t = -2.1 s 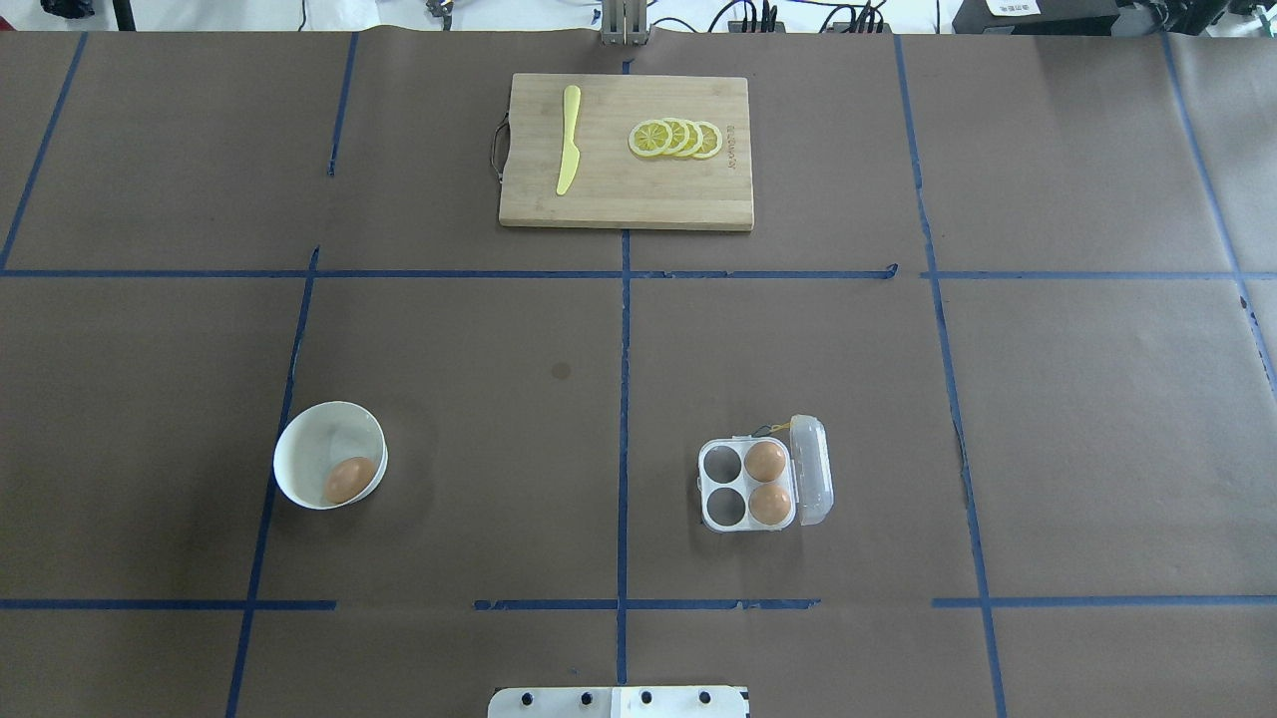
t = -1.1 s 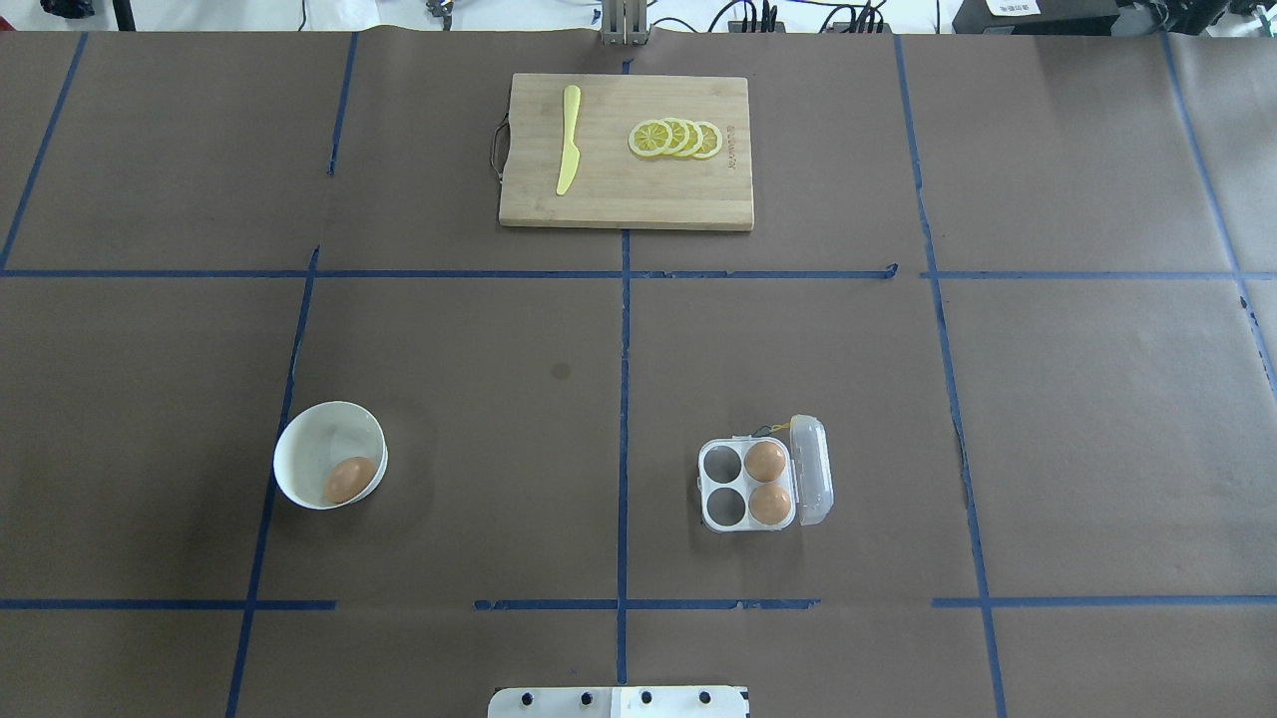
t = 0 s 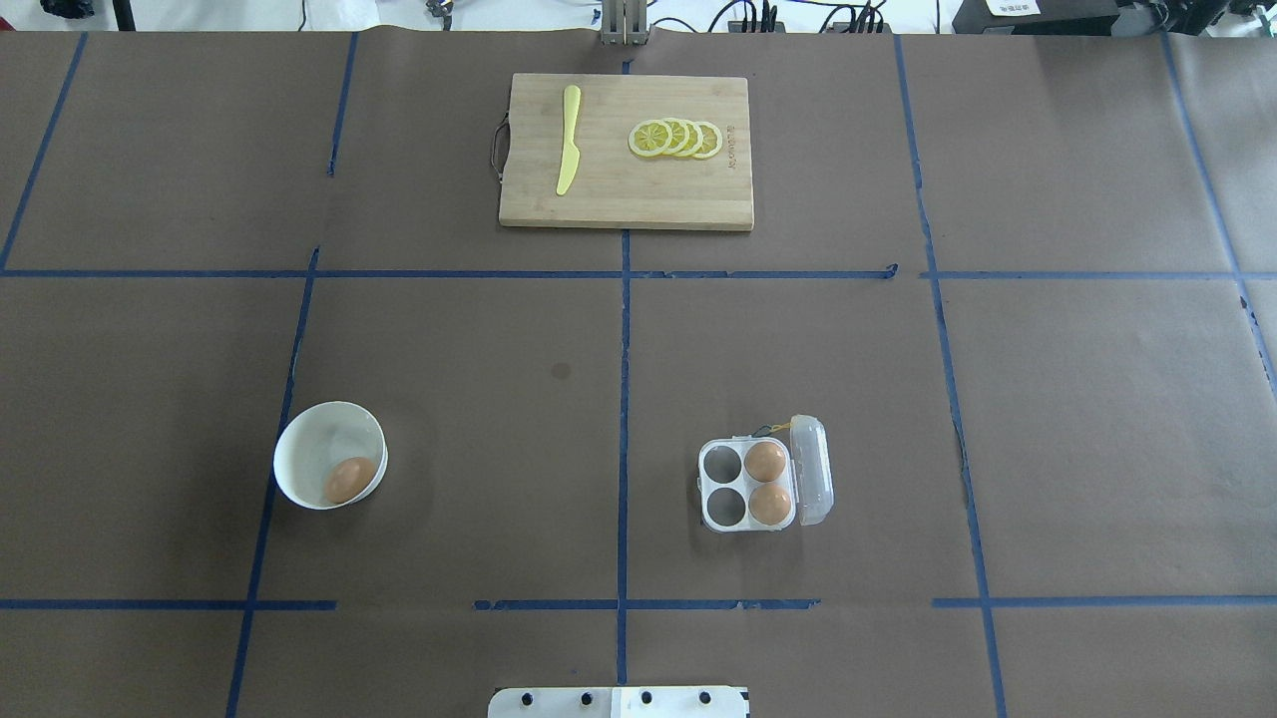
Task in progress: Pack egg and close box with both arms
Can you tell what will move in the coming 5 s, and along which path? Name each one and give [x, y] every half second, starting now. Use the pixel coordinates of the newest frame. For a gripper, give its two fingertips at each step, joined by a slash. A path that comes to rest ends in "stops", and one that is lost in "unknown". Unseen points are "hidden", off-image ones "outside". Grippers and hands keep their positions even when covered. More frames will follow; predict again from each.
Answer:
brown egg: [349, 479] [349, 479] [349, 479] [349, 479] [349, 479] [349, 479] [349, 478] [351, 472] [351, 466] [351, 459] [373, 429]
robot's left gripper: outside outside/[35, 235] [186, 296]/[230, 341] [265, 372]/[301, 414] [312, 414]/[347, 452] [326, 435]/[358, 469] [327, 445]/[359, 479] [329, 453]/[359, 486] [333, 454]/[361, 485] [335, 456]/[359, 483] [346, 427]/[368, 454]

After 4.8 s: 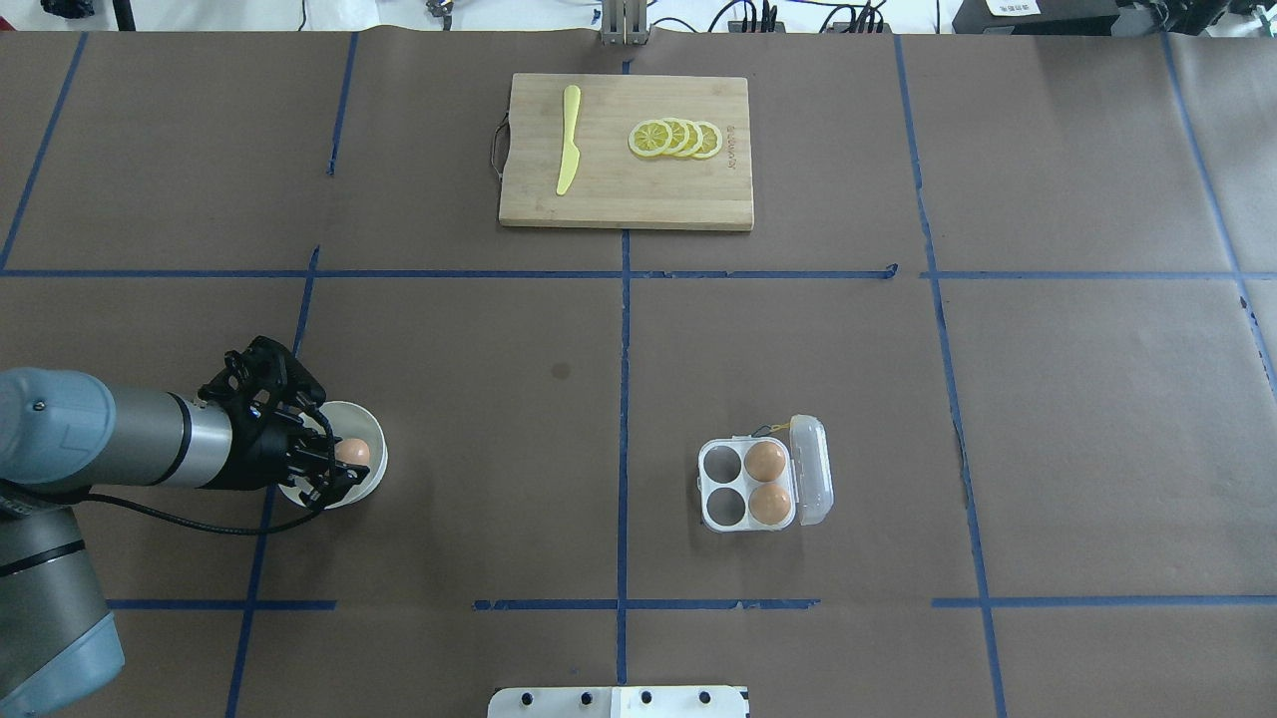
brown egg: [351, 455] [418, 375] [494, 351] [635, 418] [679, 449] [719, 479] [735, 498] [726, 507] stops
robot's left gripper: [340, 447]/[363, 472] [408, 364]/[429, 395] [519, 330]/[537, 367] [642, 408]/[660, 446] [711, 475]/[731, 513] [736, 477]/[756, 515] [732, 476]/[754, 518] [718, 458]/[758, 533] [673, 392]/[712, 463] [517, 273]/[566, 336] [198, 160]/[265, 212]

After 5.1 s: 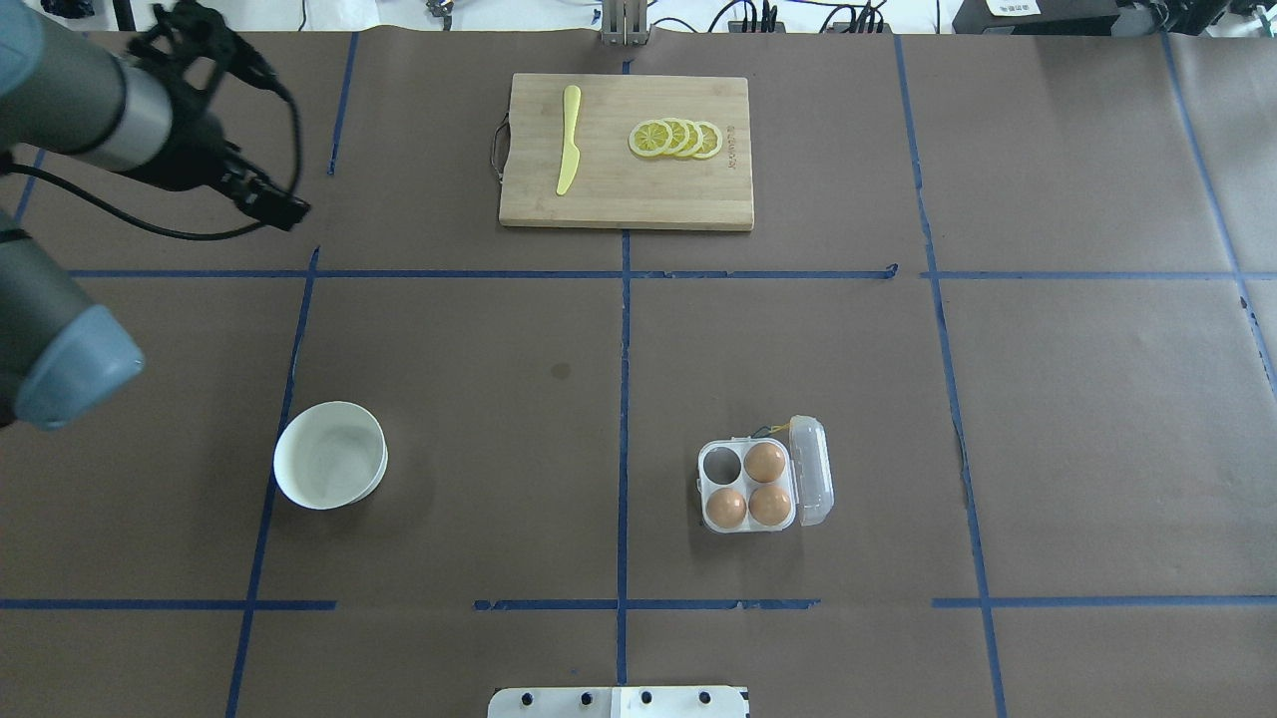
robot's left gripper: [130, 165]/[200, 212] outside outside outside outside outside outside outside outside outside outside
robot's right gripper: outside outside outside [1264, 281]/outside [1086, 337]/[1115, 336] [950, 417]/[951, 417] [806, 450]/[807, 450] [809, 425]/[814, 426] [978, 367]/[1002, 369] [1192, 319]/[1265, 304] outside

